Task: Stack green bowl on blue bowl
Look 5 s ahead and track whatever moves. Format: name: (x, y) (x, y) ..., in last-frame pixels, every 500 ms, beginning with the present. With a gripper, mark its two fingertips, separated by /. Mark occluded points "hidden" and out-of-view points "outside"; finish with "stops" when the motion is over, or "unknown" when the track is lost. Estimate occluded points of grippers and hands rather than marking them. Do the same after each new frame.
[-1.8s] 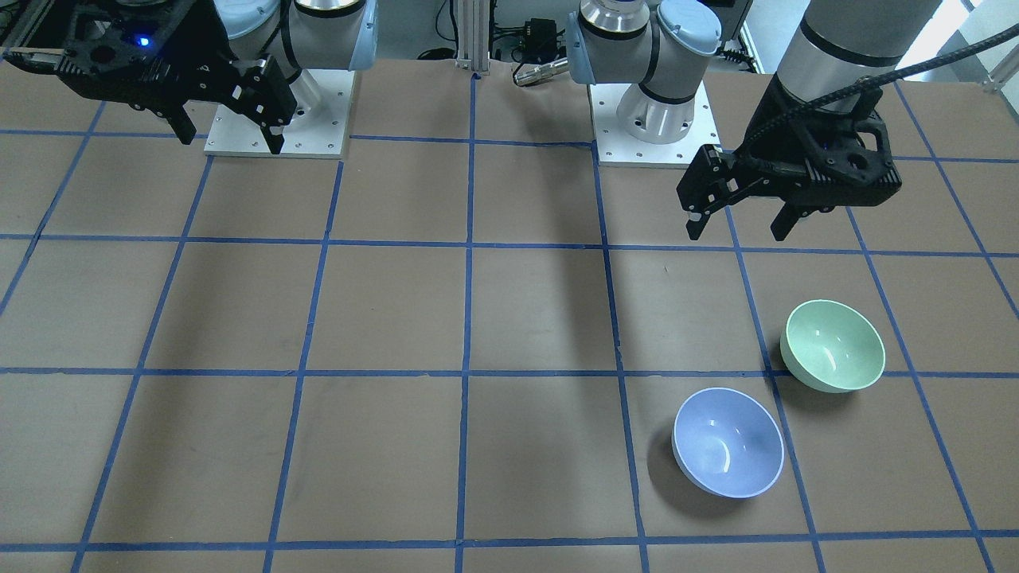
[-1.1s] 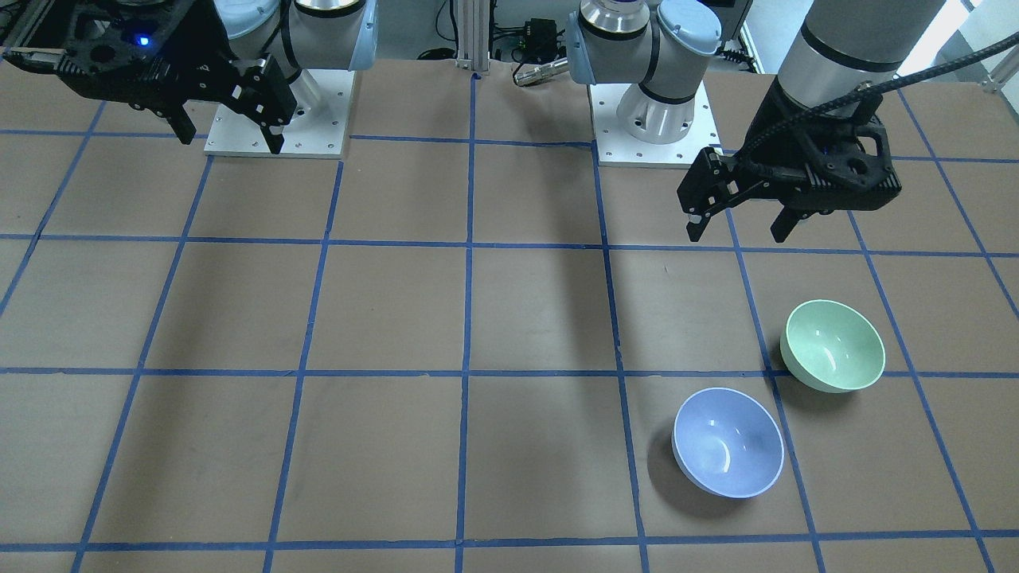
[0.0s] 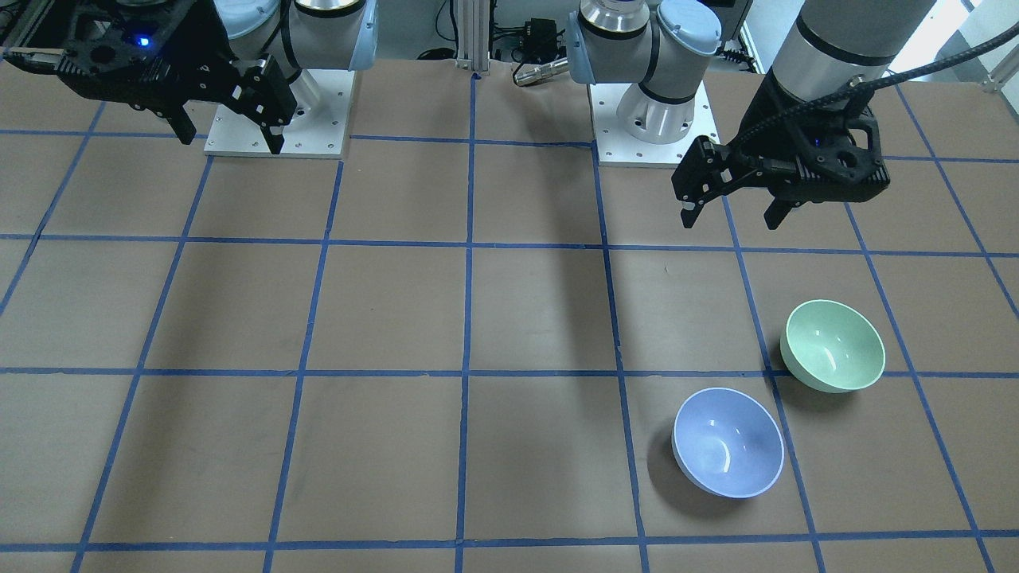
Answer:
green bowl: (833, 345) (833, 345) (833, 345) (833, 345) (833, 345) (833, 345) (833, 345) (833, 345) (831, 343) (830, 341) (813, 352)
robot's left gripper: (762, 226)/(686, 225) (762, 221)/(686, 219) (801, 235)/(727, 233) (870, 260)/(805, 260) (912, 302)/(854, 301) (915, 324)/(862, 323) (910, 340)/(860, 338) (891, 348)/(844, 346) (873, 348)/(842, 347) (853, 348)/(848, 348) (844, 344)/(841, 344)

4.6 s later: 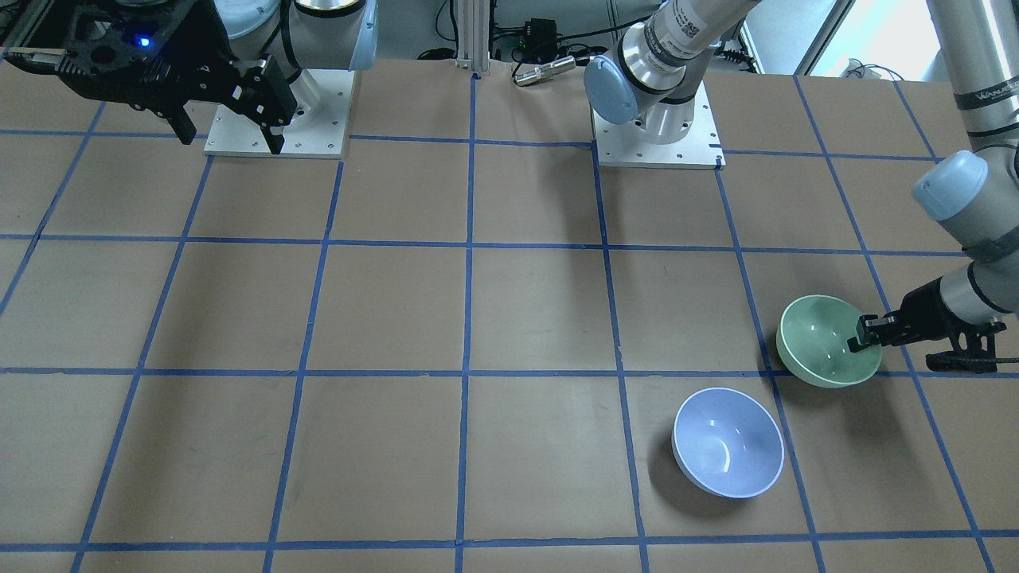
green bowl: (830, 341) (810, 354) (791, 368) (772, 381) (769, 406) (766, 424) (761, 427) (755, 431) (751, 433) (748, 435) (736, 438)
robot's left gripper: (852, 347)/(848, 347) (842, 345)/(839, 345) (812, 359)/(809, 359) (806, 383)/(803, 383) (800, 419)/(797, 419) (792, 428)/(789, 428) (787, 430)/(784, 430) (784, 430)/(782, 430) (777, 434)/(774, 434) (777, 435)/(774, 435) (793, 432)/(765, 433)

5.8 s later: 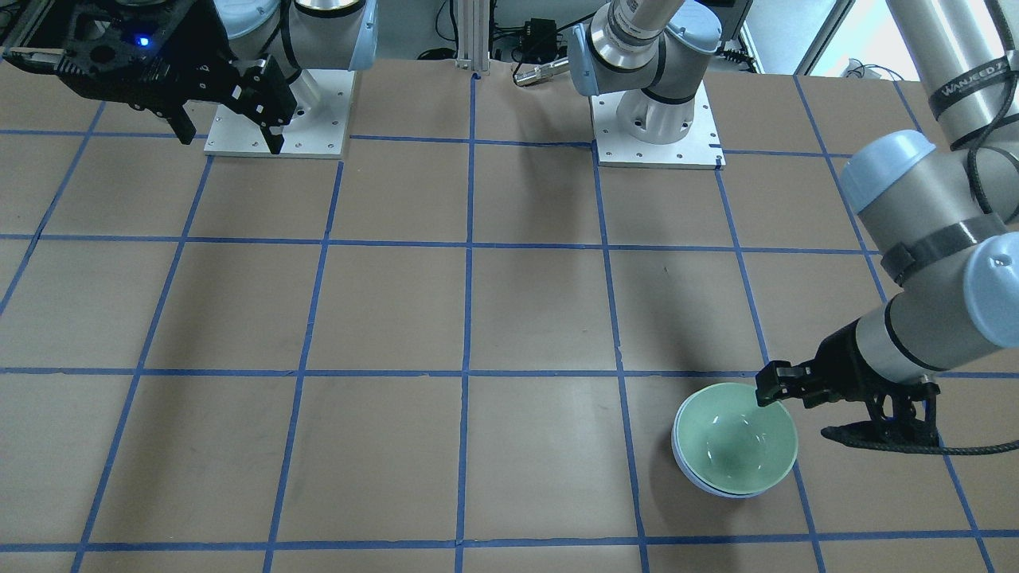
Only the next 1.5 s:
robot's left gripper: (800, 402)/(759, 401) (777, 357)/(724, 356) (709, 289)/(643, 285) (711, 245)/(633, 239)

